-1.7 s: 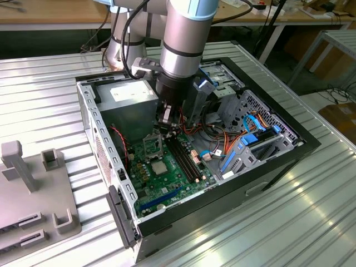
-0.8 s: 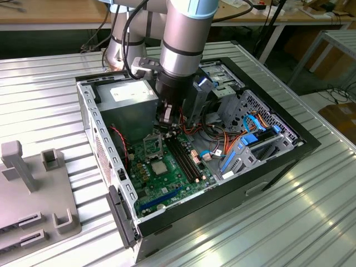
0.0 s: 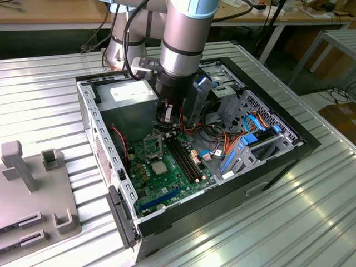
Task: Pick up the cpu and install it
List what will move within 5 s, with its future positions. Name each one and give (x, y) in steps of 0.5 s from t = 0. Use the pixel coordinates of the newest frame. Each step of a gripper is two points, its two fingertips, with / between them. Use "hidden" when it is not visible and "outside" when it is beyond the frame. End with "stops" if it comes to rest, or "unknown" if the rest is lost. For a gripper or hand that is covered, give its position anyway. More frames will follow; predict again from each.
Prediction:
metal CPU socket retention bracket: (153, 147) (153, 147) (153, 147) (153, 147) (153, 147) (154, 147) (154, 148) (154, 148) (155, 150) (156, 155) (158, 165)
gripper: (164, 131)/(164, 131) (164, 131)/(164, 131) (164, 131)/(164, 131) (163, 131)/(163, 131) (163, 132)/(163, 132) (164, 133)/(164, 133) (165, 135)/(165, 135) (165, 137)/(165, 137) (167, 139)/(167, 139) (168, 141)/(168, 141) (169, 144)/(169, 145)

